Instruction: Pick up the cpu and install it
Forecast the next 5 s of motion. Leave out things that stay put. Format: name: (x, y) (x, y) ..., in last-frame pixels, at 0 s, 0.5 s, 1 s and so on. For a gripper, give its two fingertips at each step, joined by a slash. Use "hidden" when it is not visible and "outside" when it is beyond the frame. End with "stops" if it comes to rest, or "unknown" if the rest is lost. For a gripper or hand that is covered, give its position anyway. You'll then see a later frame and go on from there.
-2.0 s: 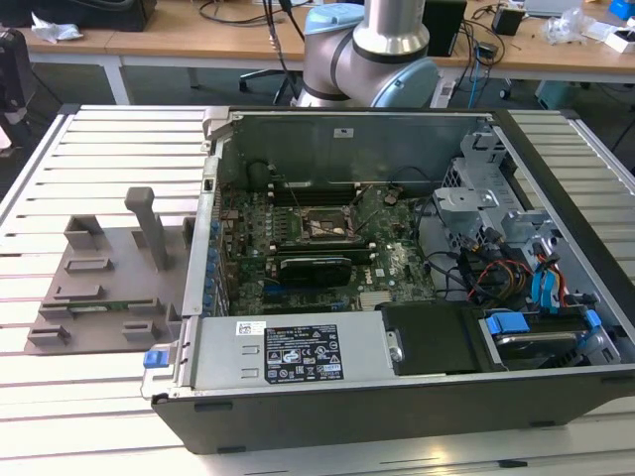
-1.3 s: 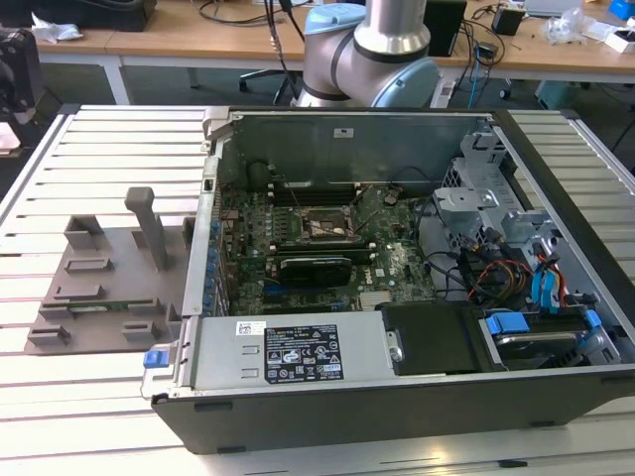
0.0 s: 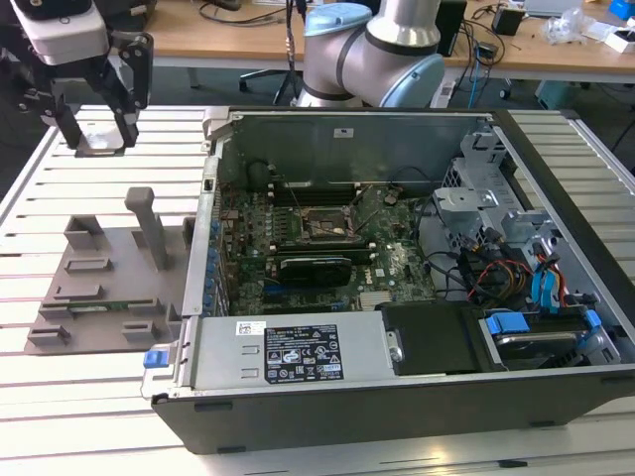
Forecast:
silver square CPU: (101, 139) (111, 140) (119, 140) (125, 140) (138, 140) (152, 141) (167, 142) (180, 143) (196, 145) (211, 148) (224, 151)
gripper: (133, 148)/(87, 150) (142, 148)/(96, 150) (149, 148)/(104, 150) (157, 148)/(112, 150) (166, 148)/(120, 150) (181, 149)/(136, 150) (195, 150)/(151, 152) (206, 151)/(163, 153) (219, 152)/(175, 154) (234, 156)/(192, 157) (245, 159)/(203, 160)

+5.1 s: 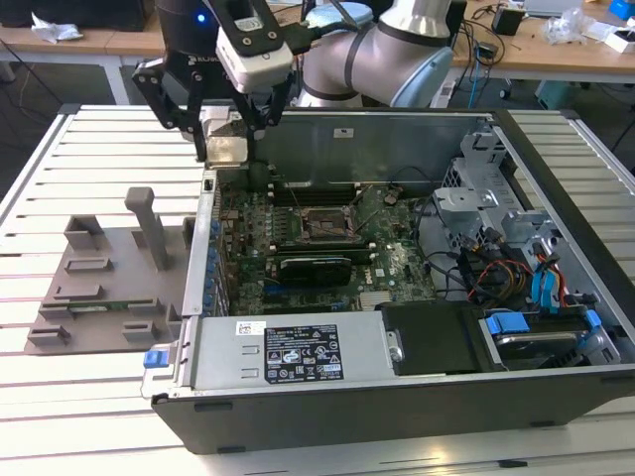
silver square CPU: (227, 152) (236, 155) (244, 158) (252, 161) (258, 165) (263, 169) (267, 172) (270, 177) (273, 180) (275, 183) (279, 188)
gripper: (247, 159)/(205, 161) (258, 162)/(218, 164) (266, 165)/(226, 166) (273, 168)/(234, 170) (279, 171)/(240, 173) (284, 175)/(246, 176) (287, 179)/(249, 180) (290, 182)/(253, 183) (292, 186)/(255, 187) (294, 189)/(257, 190) (297, 195)/(261, 197)

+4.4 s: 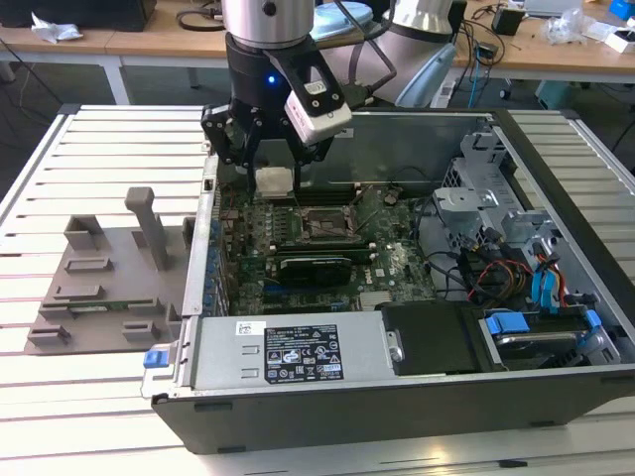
silver square CPU: (275, 182) (278, 187) (283, 190) (292, 188) (301, 187) (308, 186) (313, 186) (318, 186) (323, 186) stops
gripper: (294, 188)/(257, 190) (296, 193)/(260, 195) (301, 196)/(266, 198) (309, 194)/(275, 196) (318, 192)/(284, 193) (325, 190)/(292, 191) (334, 191)/(302, 192) (339, 190)/(308, 192) stops

